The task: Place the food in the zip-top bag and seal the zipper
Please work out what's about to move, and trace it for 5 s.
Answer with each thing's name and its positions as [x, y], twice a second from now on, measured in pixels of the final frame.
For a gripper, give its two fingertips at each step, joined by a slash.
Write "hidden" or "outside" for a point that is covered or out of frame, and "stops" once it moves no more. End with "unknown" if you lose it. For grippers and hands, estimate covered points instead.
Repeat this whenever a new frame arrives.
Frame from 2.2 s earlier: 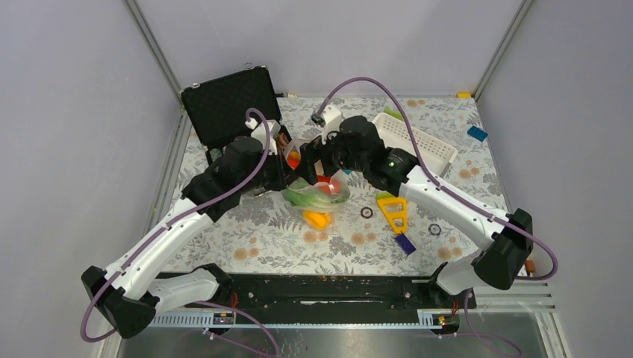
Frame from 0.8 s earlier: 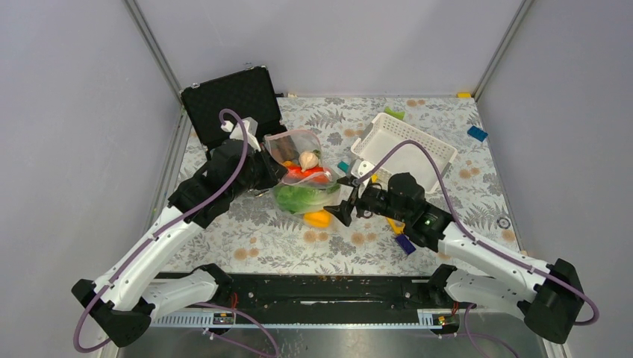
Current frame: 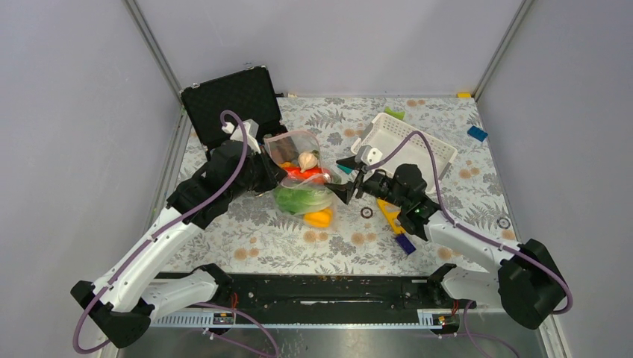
clear zip-top bag of vegetables: [304, 179] [303, 179] [303, 181] [312, 194] [321, 207] [322, 211] [322, 211] [322, 211] [322, 211] [332, 212] [341, 213]
robot's left gripper: [285, 173]/[286, 173] [285, 175]/[286, 174] [274, 175]/[286, 173] [265, 138]/[292, 151] [328, 155]/[340, 185] [334, 160]/[339, 180] [339, 166]/[342, 181] [342, 169]/[344, 180] [343, 172]/[343, 174] [348, 169]/[348, 171] [344, 175]/[344, 177]
robot's right gripper: [324, 183]/[336, 161] [319, 180]/[326, 163] [323, 173]/[323, 173] [328, 178]/[328, 178] [332, 181]/[332, 181] [334, 186]/[334, 186] [335, 184]/[335, 184] [335, 185]/[335, 185] [336, 184]/[336, 184] [345, 177]/[345, 177] [346, 184]/[346, 184]

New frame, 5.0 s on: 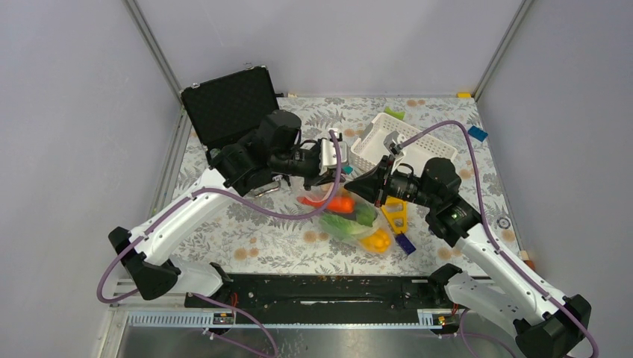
clear zip-top bag of vegetables: [342, 214] [346, 214] [350, 214] [335, 215] [328, 215] [328, 214] [329, 213] [331, 213] [335, 212] [340, 209] [348, 205]
robot's left gripper: [343, 174]/[343, 176] [341, 177]/[341, 178] [339, 178]/[340, 180] [332, 172]/[332, 174] [334, 176]/[334, 178] [336, 178]/[336, 180] [336, 180]/[336, 182] [337, 181]/[337, 183] [333, 179]/[333, 182] [324, 177]/[324, 180] [317, 174]/[317, 177]
robot's right gripper: [346, 183]/[346, 183] [347, 182]/[347, 182] [352, 187]/[352, 186] [347, 184]/[355, 163] [341, 190]/[348, 169] [332, 193]/[336, 174] [331, 182]/[331, 182] [337, 183]/[337, 183] [339, 179]/[339, 179] [347, 174]/[347, 174] [356, 172]/[356, 172]

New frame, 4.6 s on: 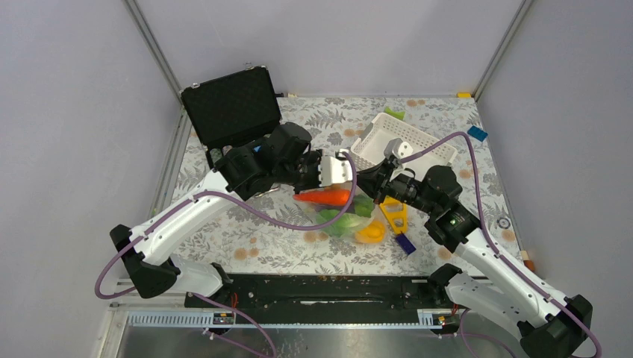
clear zip-top bag of vegetables: [342, 208] [350, 205] [356, 202] [362, 199] [362, 200] [355, 195] [349, 189] [335, 212] [310, 242] stops
robot's left gripper: [322, 176]/[322, 179] [315, 175]/[315, 177] [309, 175]/[309, 178] [297, 177]/[297, 180] [291, 173]/[291, 184] [279, 110]/[305, 141] [234, 95]/[266, 85] [210, 147]/[236, 127] [208, 161]/[235, 142] [213, 165]/[239, 147] [212, 167]/[238, 149]
robot's right gripper: [349, 174]/[349, 174] [358, 171]/[358, 171] [371, 165]/[371, 165] [386, 163]/[386, 163] [382, 167]/[382, 167] [360, 166]/[360, 166] [360, 155]/[360, 155] [299, 210]/[299, 209] [288, 224]/[297, 205] [403, 146]/[425, 157] [454, 162]/[477, 183]

